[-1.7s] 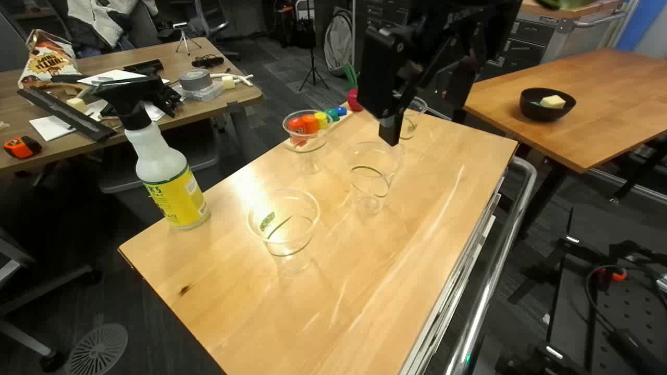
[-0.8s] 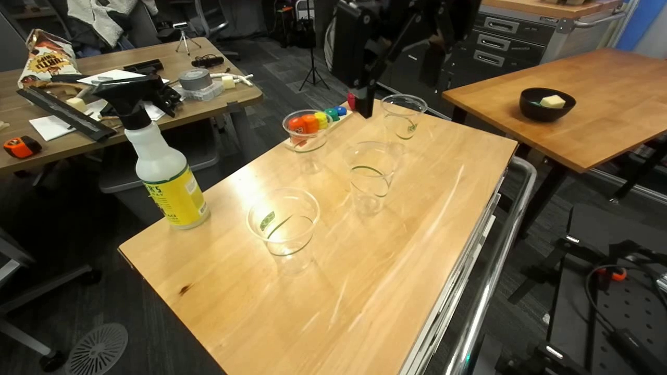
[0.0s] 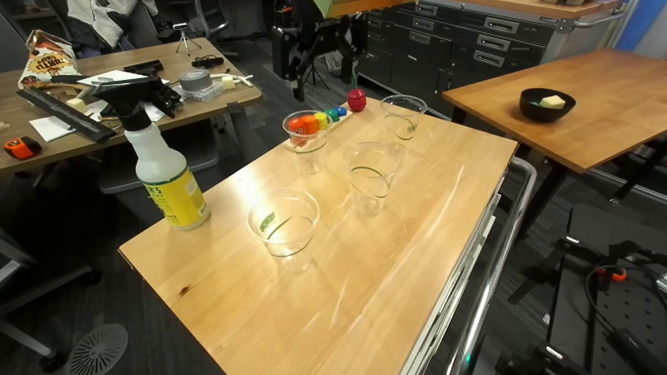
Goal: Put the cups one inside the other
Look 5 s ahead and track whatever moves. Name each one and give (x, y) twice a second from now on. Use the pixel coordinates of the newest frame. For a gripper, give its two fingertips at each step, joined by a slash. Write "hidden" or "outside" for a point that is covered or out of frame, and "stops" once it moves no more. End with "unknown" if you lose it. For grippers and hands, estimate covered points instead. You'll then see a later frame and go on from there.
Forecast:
clear plastic cup: (308, 142) (308, 142) (308, 140) (307, 138) (304, 136) (301, 133) (298, 127) (296, 93) (294, 59) (320, 35) (348, 66)
gripper: (343, 85)/(301, 101) (336, 93)/(296, 110) (346, 98)/(310, 116) (352, 124)/(318, 143) (340, 128)/(315, 141) (321, 130)/(316, 132) (322, 133)/(319, 134) (333, 124)/(329, 124) (323, 63)/(319, 61) (354, 10)/(350, 7) (386, 54)/(382, 51)

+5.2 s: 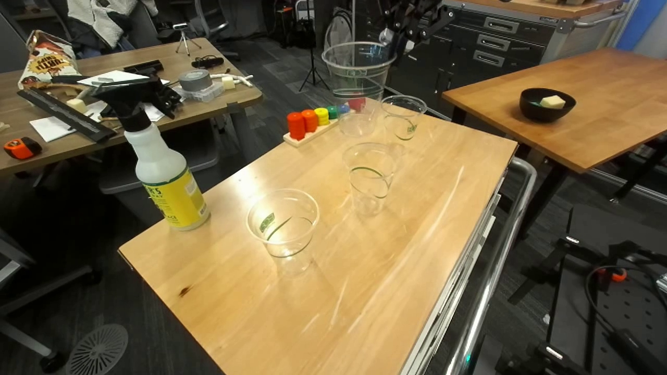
clear plastic cup: (357, 87) (373, 106) (388, 124) (386, 136) (384, 147) (380, 157) (374, 165) (373, 172) stops
gripper: (394, 73)/(390, 71) (413, 96)/(408, 94) (424, 110)/(420, 109) (418, 114)/(414, 113) (418, 131)/(414, 130) (417, 151)/(405, 149) (423, 146)/(389, 143) (425, 144)/(386, 141) (423, 148)/(384, 149) (410, 149)/(373, 156) (397, 152)/(378, 156)

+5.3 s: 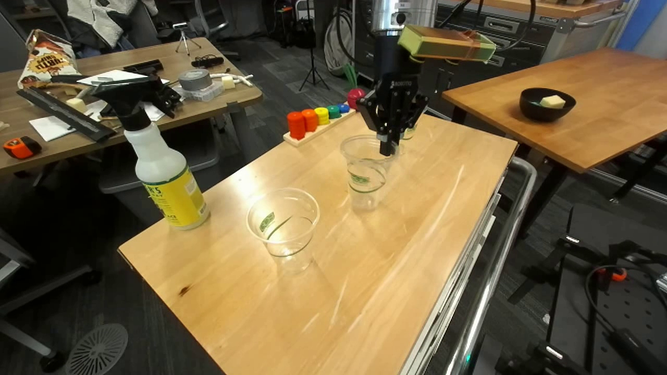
clear plastic cup: (368, 169) (363, 157) (358, 94) (372, 63) (399, 69) (423, 75) (418, 77) (415, 84) (387, 84) (373, 88) (380, 97)
clear plastic cup: (367, 174) (364, 162) (358, 99) (371, 68) (397, 74) (422, 80) (417, 82) (414, 90) (387, 89) (373, 93) (380, 101)
clear plastic cup: (401, 124) (401, 124) (401, 124) (401, 124) (401, 124) (401, 124) (403, 126) (401, 127) (386, 124) (377, 122) (383, 124)
gripper: (392, 156)/(385, 158) (389, 152)/(385, 152) (377, 80)/(373, 79) (413, 30)/(409, 28) (447, 46)/(442, 44) (451, 69)/(447, 68) (444, 71)/(440, 70) (442, 80)/(438, 79) (418, 82)/(414, 80) (390, 82)/(386, 80) (404, 90)/(400, 90)

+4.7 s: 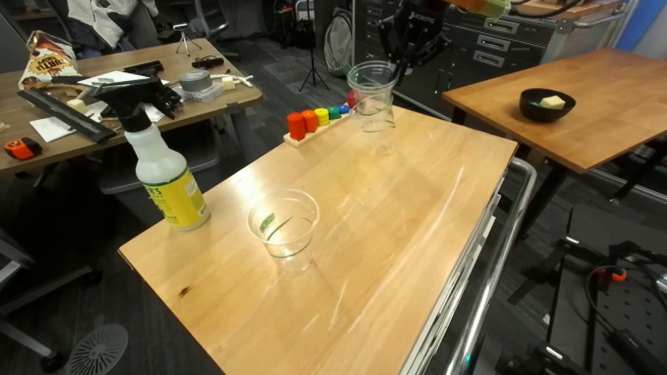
clear plastic cup: (373, 93) (385, 101) (396, 120) (394, 121) (391, 123) (386, 122) (381, 121) (373, 120) (350, 116) (328, 111) (305, 123)
clear plastic cup: (373, 98) (385, 105) (395, 124) (393, 125) (391, 126) (386, 125) (381, 125) (373, 123) (350, 120) (328, 117) (305, 129)
clear plastic cup: (377, 123) (387, 125) (394, 127) (392, 128) (390, 129) (385, 128) (380, 128) (372, 127) (350, 125) (328, 122) (305, 135)
gripper: (395, 87)/(392, 86) (406, 94)/(402, 94) (416, 96)/(397, 94) (433, 93)/(392, 91) (438, 102)/(397, 103) (432, 119)/(404, 120) (410, 134)/(406, 134) (394, 128)/(391, 128) (374, 80)/(370, 80) (349, 68)/(344, 68) (343, 132)/(338, 133)

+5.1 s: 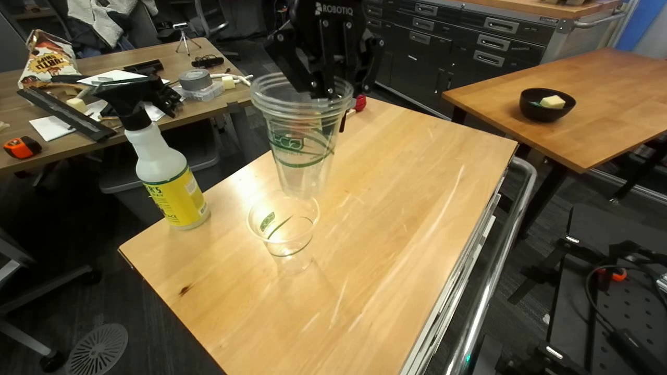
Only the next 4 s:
clear plastic cup: (302, 130) (284, 142) (274, 159) (275, 167) (277, 178) (289, 208) (306, 214) stops
clear plastic cup: (302, 136) (285, 148) (275, 166) (276, 173) (278, 183) (290, 212) (306, 218) stops
clear plastic cup: (302, 142) (285, 153) (275, 171) (276, 178) (279, 188) (292, 215) (307, 222) stops
clear plastic cup: (286, 230) (286, 230) (286, 230) (284, 229) (285, 228) (294, 225) (307, 226) stops
gripper: (340, 136)/(335, 137) (322, 147)/(317, 148) (311, 164)/(306, 165) (308, 169)/(304, 170) (309, 174)/(304, 176) (322, 169)/(288, 181) (331, 157)/(274, 178) (332, 155)/(276, 175) (344, 96)/(289, 116)

